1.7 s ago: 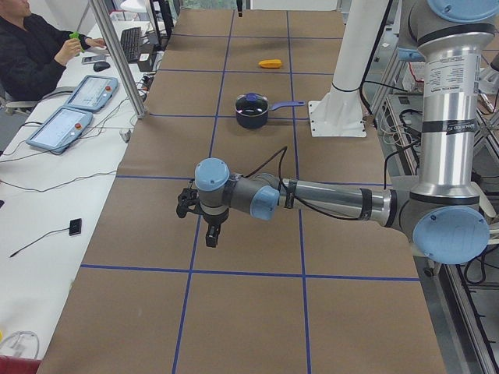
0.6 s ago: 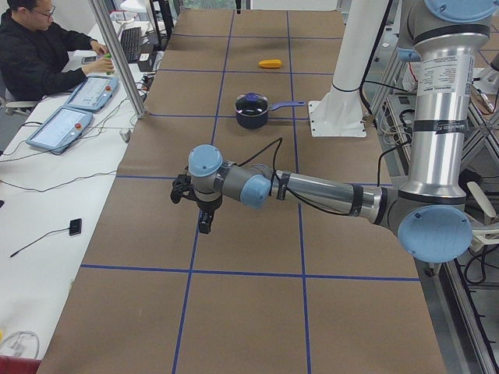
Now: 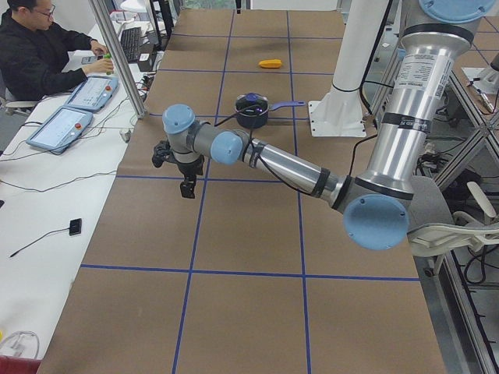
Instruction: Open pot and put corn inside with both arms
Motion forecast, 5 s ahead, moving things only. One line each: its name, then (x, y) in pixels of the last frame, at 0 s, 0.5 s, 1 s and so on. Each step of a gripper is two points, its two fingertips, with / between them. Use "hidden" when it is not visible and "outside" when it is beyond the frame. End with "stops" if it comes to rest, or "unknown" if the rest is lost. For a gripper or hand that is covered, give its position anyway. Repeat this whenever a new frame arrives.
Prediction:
robot's left gripper: (192, 198)/(200, 176) (192, 165)/(197, 146) (201, 139)/(203, 122) (216, 118)/(217, 103) (231, 103)/(231, 90) (246, 100)/(247, 87) (250, 101)/(251, 89) (250, 104)/(252, 92) (252, 105)/(254, 94) (252, 102)/(254, 94) (246, 98)/(247, 88)
robot's right gripper: (239, 14)/(239, 7) (240, 15)/(239, 8) (242, 22)/(240, 16) (246, 33)/(244, 27) (253, 41)/(252, 35) (259, 46)/(257, 40) (261, 50)/(259, 43) (261, 50)/(259, 44) (261, 51)/(259, 44) (262, 51)/(259, 45) (269, 57)/(265, 50)

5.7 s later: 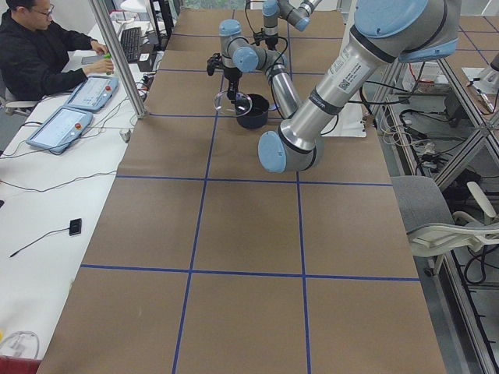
glass lid with blue knob: (233, 104) (232, 106) (231, 113) (230, 120) (228, 128) (224, 150) (220, 172) (218, 182) (218, 188) (217, 195) (219, 196)
yellow corn cob: hidden hidden hidden hidden (258, 62) (257, 66) (256, 80) (254, 93) (253, 103) (254, 112) (254, 114)
robot's left gripper: (234, 104)/(236, 94) (233, 106)/(235, 96) (232, 107)/(235, 97) (230, 112)/(233, 102) (228, 129)/(233, 119) (224, 151)/(229, 141) (219, 174)/(225, 163) (216, 183)/(223, 172) (217, 187)/(223, 175) (215, 196)/(222, 184) (219, 197)/(225, 185)
robot's right gripper: (274, 65)/(271, 57) (276, 67)/(273, 60) (276, 68)/(274, 63) (272, 67)/(270, 63) (265, 66)/(263, 63) (263, 69)/(262, 66) (264, 85)/(261, 81) (259, 98)/(257, 93) (259, 103)/(256, 98) (256, 102)/(251, 93) (253, 100)/(248, 91)

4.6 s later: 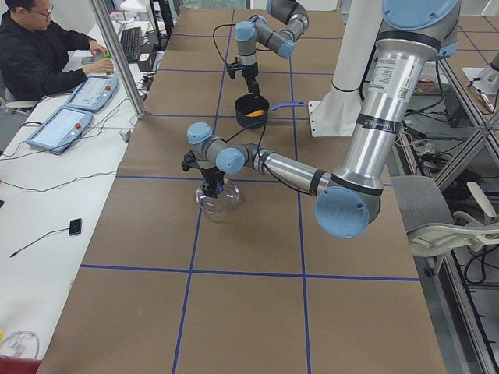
robot's left gripper: (215, 197)/(222, 185) (220, 196)/(226, 184) (221, 197)/(227, 185) (222, 198)/(227, 186) (219, 200)/(227, 182) (206, 200)/(214, 182) (200, 222)/(210, 201) (215, 233)/(224, 210) stops
robot's right gripper: (255, 102)/(250, 93) (253, 100)/(248, 91) (253, 100)/(248, 91) (253, 100)/(249, 91) (249, 97)/(244, 88) (239, 85)/(236, 76) (231, 78)/(228, 69) (223, 66)/(222, 57) (218, 42)/(217, 33) (223, 21)/(221, 12) (233, 13)/(233, 6)

